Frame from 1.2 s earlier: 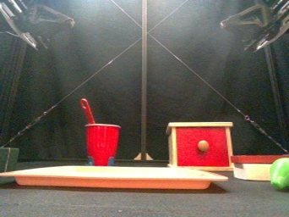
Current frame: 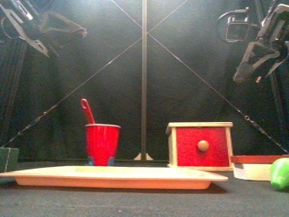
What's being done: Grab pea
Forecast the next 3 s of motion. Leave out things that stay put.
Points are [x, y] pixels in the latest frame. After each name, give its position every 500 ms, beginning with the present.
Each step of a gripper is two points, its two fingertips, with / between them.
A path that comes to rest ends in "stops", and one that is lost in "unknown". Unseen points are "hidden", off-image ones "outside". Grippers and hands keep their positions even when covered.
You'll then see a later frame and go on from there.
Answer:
right gripper: [236, 81]/[258, 82] [267, 91]/[259, 80] [275, 91]/[257, 78] [278, 95]/[272, 85] [287, 114]/[287, 106] [287, 142]/[287, 133] [287, 169]/[287, 160]

